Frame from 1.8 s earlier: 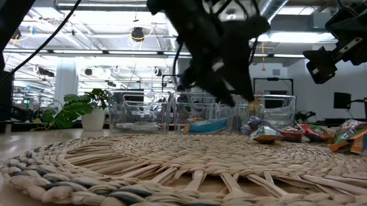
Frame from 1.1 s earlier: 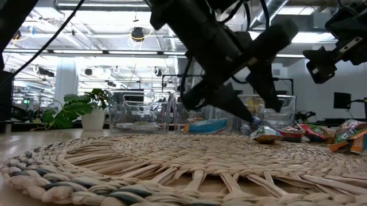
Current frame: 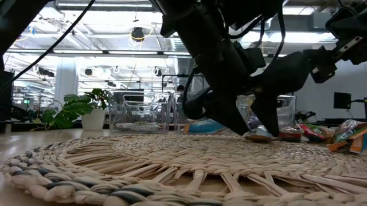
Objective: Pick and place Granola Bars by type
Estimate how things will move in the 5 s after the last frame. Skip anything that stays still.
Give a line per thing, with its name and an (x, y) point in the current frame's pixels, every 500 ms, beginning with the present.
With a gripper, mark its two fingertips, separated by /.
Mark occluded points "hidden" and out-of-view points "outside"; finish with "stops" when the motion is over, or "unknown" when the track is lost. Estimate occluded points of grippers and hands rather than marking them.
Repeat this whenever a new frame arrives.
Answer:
blue and orange granola bar: (259, 134) (251, 133) (255, 127) (231, 76) (203, 76) (195, 86) (191, 110) (194, 123) stops
robot's left gripper: (251, 137)/(276, 135) (250, 137)/(263, 138) (257, 131)/(262, 133) (233, 74)/(236, 76) (203, 73)/(205, 75) (195, 88)/(197, 89) (192, 86)/(198, 90) (191, 80)/(198, 87) (212, 58)/(219, 62) (297, 39)/(308, 34) (314, 68)/(337, 52)

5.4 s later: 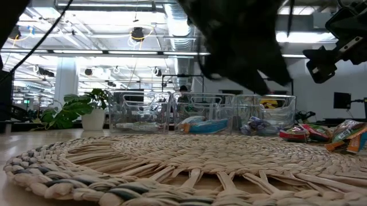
robot's left gripper: (273, 93)/(292, 82) (189, 87)/(188, 72) (111, 102)/(103, 94) (102, 93)/(92, 88) (93, 80)/(81, 74) (95, 62)/(83, 56) (96, 65)/(87, 57) stops
robot's right gripper: (331, 31)/(306, 54) (331, 31)/(306, 54) (331, 31)/(306, 54) (331, 31)/(306, 54) (331, 31)/(306, 54) (331, 31)/(306, 54) (331, 31)/(306, 54) (331, 31)/(306, 54) (331, 31)/(306, 54) (325, 9)/(302, 37) (312, 38)/(296, 62)

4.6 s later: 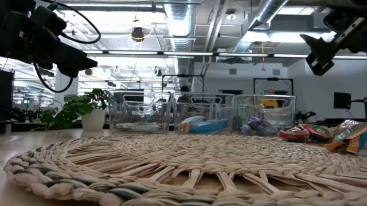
blue and orange granola bar: (348, 137) (348, 137) (348, 137) (348, 137) (343, 134) (320, 119) (199, 45) (208, 68) (202, 68) (203, 79) (205, 119)
red and green granola bar: (320, 133) (320, 133) (320, 133) (320, 133) (323, 134) (331, 134) stops
robot's right gripper: (324, 12)/(302, 39) (309, 51)/(295, 73) (352, 90)/(309, 96) outside/(323, 116) (359, 132)/(327, 127) (326, 120)/(320, 119) (207, 55)/(208, 55) (211, 72)/(212, 73) (206, 72)/(208, 73) (208, 74)/(209, 74) (206, 75)/(213, 76)

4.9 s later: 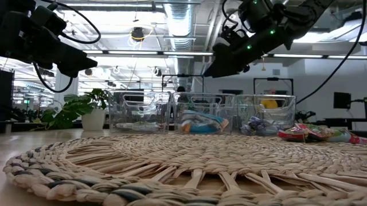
red and green granola bar: (331, 134) (331, 134) (331, 134) (331, 134) (331, 134) (309, 122) (256, 91) (202, 61) (166, 53) (155, 79) (145, 105)
robot's right gripper: (206, 75)/(213, 76) (225, 82)/(222, 81) (313, 108)/(293, 108) (353, 119)/(326, 117) (352, 137)/(331, 133) (338, 129)/(334, 129) (251, 43)/(248, 46) (198, 33)/(197, 35) (161, 61)/(162, 62) (150, 81)/(150, 80) (150, 89)/(151, 84)

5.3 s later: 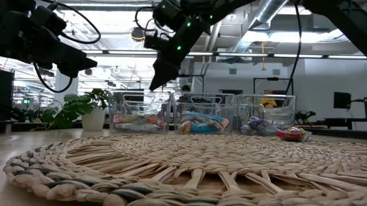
red and blue granola bar: (293, 134) (293, 134) (293, 134) (288, 130) (264, 107) (239, 85) (202, 51) (151, 40) (143, 62) (141, 91) (139, 116)
robot's right gripper: (154, 88)/(155, 83) (209, 48)/(197, 55) (300, 89)/(274, 90) (320, 127)/(292, 121) (313, 138)/(291, 130) (298, 133)/(292, 131) (209, 62)/(208, 63) (152, 51)/(154, 52) (148, 77)/(150, 77) (155, 86)/(156, 85) (154, 86)/(159, 83)

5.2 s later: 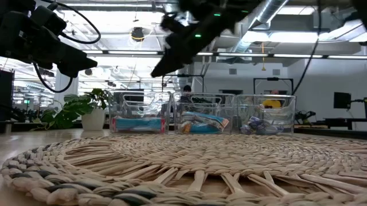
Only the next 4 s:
robot's right gripper: (158, 75)/(161, 74) (211, 70)/(208, 74) (261, 79)/(252, 88) (277, 69)/(264, 78) (287, 80)/(272, 87) (304, 85)/(286, 91) (305, 79)/(289, 88) (303, 77)/(290, 90) (303, 77)/(290, 90)

